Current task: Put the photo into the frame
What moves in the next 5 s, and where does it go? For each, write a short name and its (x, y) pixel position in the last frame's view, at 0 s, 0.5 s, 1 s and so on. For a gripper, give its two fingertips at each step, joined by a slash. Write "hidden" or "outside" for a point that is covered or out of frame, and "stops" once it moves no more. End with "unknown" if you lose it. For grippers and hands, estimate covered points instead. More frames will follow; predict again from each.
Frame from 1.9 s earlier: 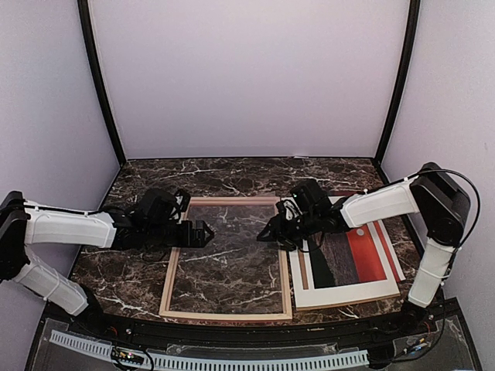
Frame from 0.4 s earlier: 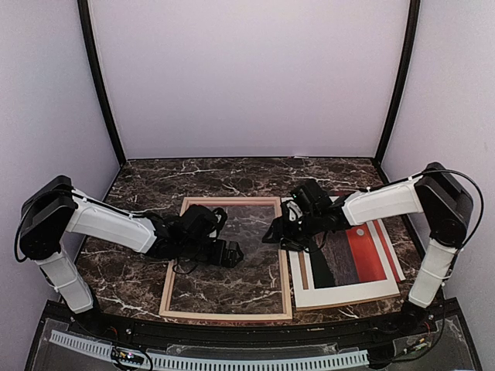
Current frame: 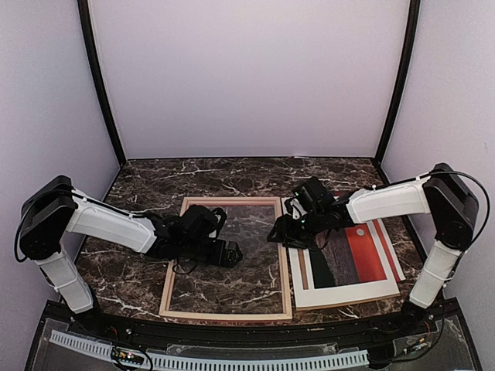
robot's left gripper: (215, 252)/(242, 257) (214, 252)/(241, 256) (211, 240)/(239, 244) (204, 234)/(233, 239) (203, 234)/(232, 239) (200, 233)/(229, 239) (198, 233)/(228, 239) (197, 233)/(226, 239) (191, 232)/(221, 239) (184, 229)/(214, 236) (172, 226)/(202, 231)
robot's right gripper: (268, 239)/(283, 244) (273, 236)/(289, 239) (261, 210)/(277, 211) (258, 211)/(273, 211) (259, 213)/(274, 212) (260, 214)/(276, 213) (259, 226)/(276, 225) (258, 233)/(274, 231) (262, 236)/(279, 234) (256, 263)/(274, 259) (261, 269)/(278, 265)

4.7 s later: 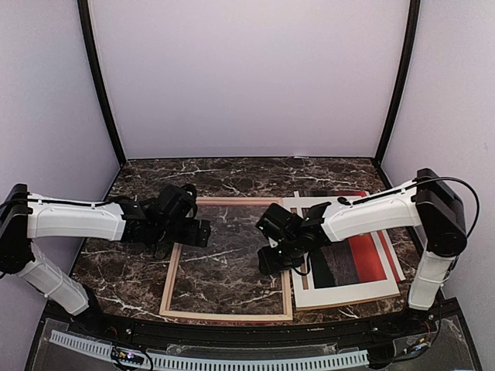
wooden picture frame: (229, 254) (229, 254) (229, 254) (226, 254) (216, 249) (207, 245) (203, 243) stops
robot's left gripper: (179, 226)/(209, 231) (165, 227)/(195, 232) (160, 232)/(182, 235) (168, 239)/(180, 241) (160, 232)/(169, 233) (152, 226)/(160, 226) (150, 226)/(168, 221) (185, 210)/(204, 208) (234, 220)/(253, 223) (263, 237)/(283, 242) (275, 240)/(295, 246)
robot's right gripper: (261, 270)/(278, 265) (263, 265)/(280, 261) (274, 254)/(292, 251) (281, 249)/(299, 247) (302, 236)/(320, 236) (341, 219)/(361, 222) (362, 219)/(382, 224) (359, 222)/(376, 226) (367, 224)/(373, 225) (368, 226)/(372, 227) (365, 228)/(375, 231)

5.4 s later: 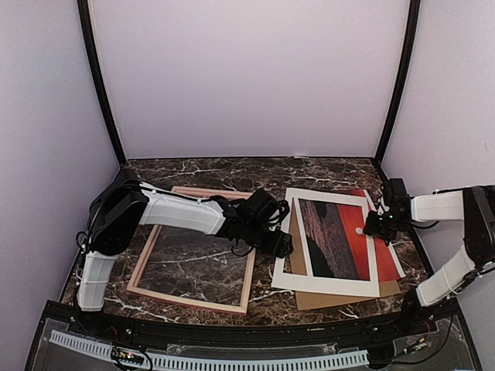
white mat border: (326, 240) (323, 240) (321, 240) (318, 240) (318, 242) (319, 244) (319, 246) (323, 236) (339, 209) (329, 175) (297, 158)
robot's left gripper: (272, 245)/(292, 251) (274, 247)/(292, 253) (273, 247)/(292, 253) (272, 247)/(290, 253) (272, 247)/(290, 253) (272, 247)/(290, 253) (272, 247)/(290, 253) (272, 247)/(291, 253) (257, 219)/(282, 229) (159, 210)/(187, 211) (141, 234)/(168, 233)
robot's right gripper: (364, 230)/(374, 233) (362, 230)/(370, 233) (362, 225)/(367, 229) (360, 227)/(364, 230) (359, 225)/(362, 228) (360, 235)/(363, 239) (361, 245)/(364, 250) (362, 237)/(362, 238) (375, 178)/(376, 178) (359, 140)/(359, 141) (332, 116)/(332, 117)

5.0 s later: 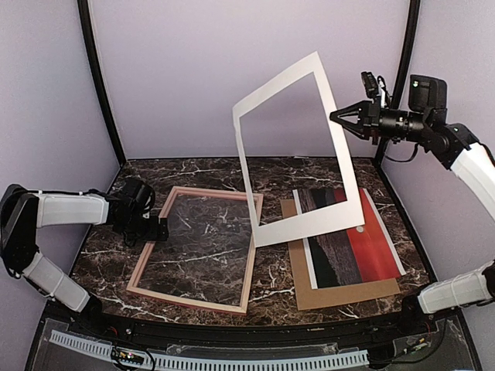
wooden picture frame: (203, 243) (212, 245) (229, 248) stops
white mat border: (294, 156) (284, 158) (259, 169) (233, 203) (233, 244) stops
robot's left gripper: (141, 236)/(167, 234) (154, 247)/(175, 242) (171, 251)/(191, 244) (131, 214)/(156, 207) (132, 214)/(158, 209) (140, 216)/(166, 212) (144, 217)/(170, 213) (146, 217)/(172, 214) (147, 217)/(172, 214) (148, 219)/(175, 215) (152, 222)/(178, 220)
robot's right gripper: (330, 117)/(330, 117) (313, 111)/(313, 111) (282, 122)/(283, 122) (258, 168)/(258, 169) (273, 221)/(274, 221) (271, 226)/(272, 226) (274, 227)/(274, 227) (272, 227)/(275, 228) (268, 226)/(278, 230) (264, 226)/(282, 230) (275, 227)/(295, 228)

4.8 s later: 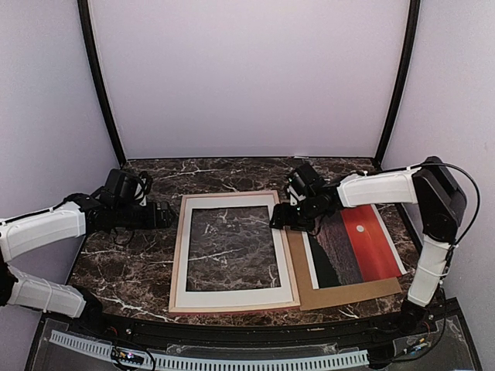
wooden picture frame: (232, 248) (232, 248) (232, 248) (229, 247) (213, 242) stops
white mat border: (232, 247) (232, 247) (232, 247) (229, 246) (213, 241) stops
red sunset photo: (344, 233) (344, 233) (344, 233) (344, 233) (344, 233) (344, 233) (344, 234) (343, 234) (343, 234) (340, 231) (335, 226)
robot's left gripper: (149, 219)/(176, 216) (160, 233)/(181, 233) (168, 238)/(182, 238) (169, 234)/(181, 234) (152, 224)/(169, 224) (189, 204)/(210, 204) (269, 225)/(290, 232) (305, 251)/(324, 259) stops
robot's right gripper: (270, 226)/(291, 228) (296, 227)/(317, 227) (312, 232)/(334, 233) (337, 220)/(358, 224) (380, 209)/(399, 218) (373, 217)/(389, 226) (372, 219)/(388, 228) (372, 220)/(387, 229) (372, 223)/(384, 230) (371, 224)/(381, 230) (363, 220)/(370, 228)

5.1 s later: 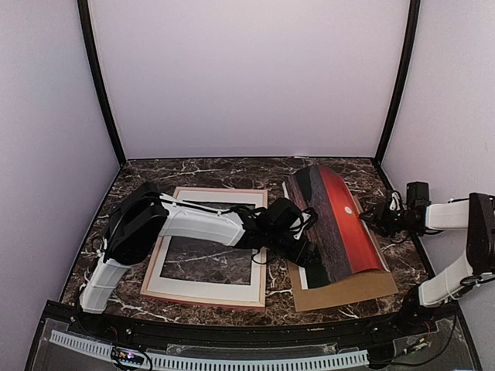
red sunset photo: (333, 225) (329, 222) (326, 221) (327, 224) (327, 234) (330, 231) (348, 191) (349, 195) (308, 221) (288, 232) (280, 236)
brown backing board: (332, 248) (328, 249) (324, 250) stops
robot's left gripper: (301, 252)/(319, 260) (296, 253)/(314, 261) (290, 253)/(308, 260) (288, 252)/(307, 259) (287, 252)/(306, 258) (287, 252)/(306, 258) (277, 226)/(302, 233) (244, 201)/(267, 200) (218, 218)/(237, 206) (216, 221)/(232, 206) (223, 231)/(237, 217)
robot's right gripper: (360, 216)/(366, 224) (357, 208)/(361, 216) (359, 202)/(361, 210) (359, 202)/(361, 209) (360, 210)/(363, 215) (361, 218)/(362, 218) (376, 161)/(377, 161) (335, 168)/(335, 168) (271, 221)/(272, 221) (247, 236)/(248, 236) (239, 243)/(239, 243)

